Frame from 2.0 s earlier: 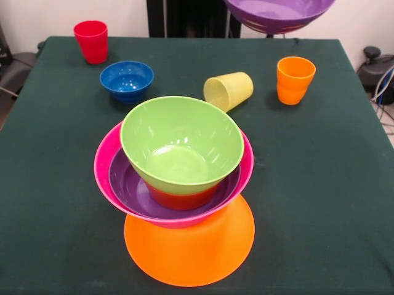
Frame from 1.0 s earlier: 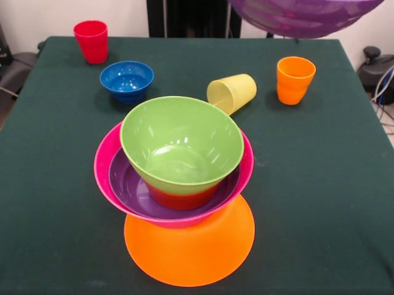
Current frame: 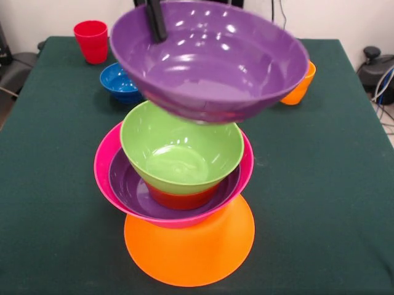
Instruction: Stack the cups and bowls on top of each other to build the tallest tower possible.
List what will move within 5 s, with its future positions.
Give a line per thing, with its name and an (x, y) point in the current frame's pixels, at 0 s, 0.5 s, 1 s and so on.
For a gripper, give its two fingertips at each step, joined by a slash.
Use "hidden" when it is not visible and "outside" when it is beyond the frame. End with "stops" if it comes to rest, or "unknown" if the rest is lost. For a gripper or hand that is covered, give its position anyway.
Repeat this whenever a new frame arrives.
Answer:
purple bowl: (209, 61) (197, 93) (190, 110) (184, 124) (179, 124) (176, 122) stops
gripper: (155, 42)/(155, 42) (150, 75)/(150, 75) (144, 98)/(144, 98) (145, 106)/(145, 106) (151, 105)/(134, 104) (130, 83)/(115, 84) (117, 59)/(103, 62) (142, 55)/(127, 59) (163, 59)/(146, 64) (168, 67)/(151, 72) (168, 75)/(151, 79)

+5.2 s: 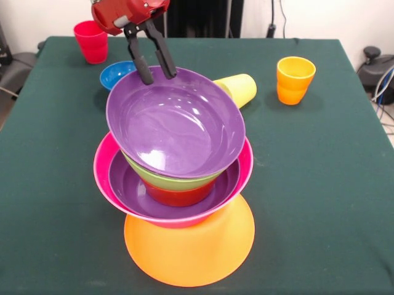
gripper: (169, 76)/(152, 81) (173, 81)/(156, 85) (174, 86)/(158, 90) (174, 87)/(157, 90) (173, 87)/(157, 91) (173, 87)/(157, 91) (179, 92)/(163, 95) (181, 93)/(165, 96) (170, 81)/(153, 85) (171, 55)/(153, 61) (194, 51)/(178, 56)

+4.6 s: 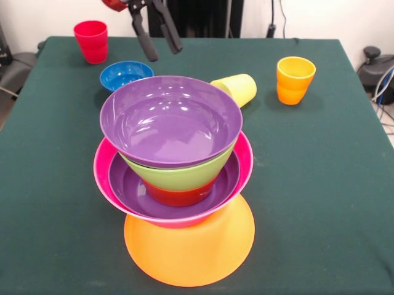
gripper: (178, 49)/(160, 55) (200, 52)/(185, 57) (230, 53)/(215, 58) (244, 57)/(230, 61) (248, 60)/(234, 64) (240, 65)/(225, 69) (229, 71)/(215, 75) (225, 82)/(210, 86) (231, 87)/(216, 91) (236, 88)/(222, 92) (239, 90)/(225, 94)

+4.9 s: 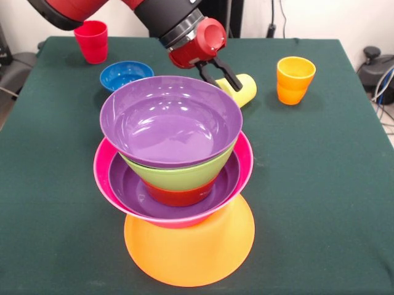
yellow cup: (231, 93) (231, 93) (231, 93) (231, 93) (231, 93) (231, 92) (235, 90) (236, 89) (238, 84) (232, 80) (210, 64)
gripper: (238, 89)/(224, 93) (234, 93)/(221, 97) (224, 92)/(210, 96) (227, 90)/(213, 93) (238, 87)/(225, 90) (244, 87)/(232, 90) (248, 87)/(236, 90) (245, 89)/(233, 91) (247, 88)/(242, 89) (247, 87)/(247, 87) (228, 65)/(228, 65)

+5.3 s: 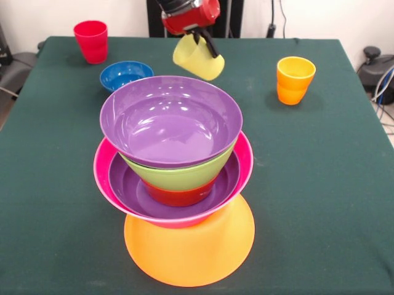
yellow cup: (198, 58) (214, 64) (223, 70) (219, 72) (210, 74) (208, 74) (209, 73) (206, 70) (200, 65) (196, 63) (178, 63)
gripper: (215, 56)/(215, 56) (234, 63)/(234, 63) (247, 72)/(247, 72) (235, 76)/(235, 76) (222, 78)/(222, 78) (225, 78)/(225, 78) (226, 77)/(222, 78) (228, 76)/(211, 77) (221, 64)/(205, 63) (220, 49)/(204, 49) (227, 45)/(210, 44)

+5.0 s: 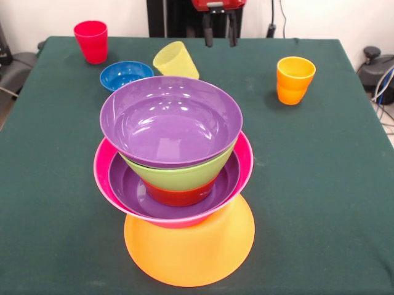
yellow cup: (176, 63) (158, 58) (160, 56) (158, 57) stops
gripper: (233, 45)/(215, 45) (237, 42)/(219, 42) (249, 39)/(230, 39) (260, 41)/(242, 41) (275, 46)/(256, 46) (281, 50)/(263, 49) (282, 61)/(264, 60) (290, 64)/(271, 63) (294, 72)/(275, 71) (294, 80)/(276, 78) (291, 81)/(273, 79)

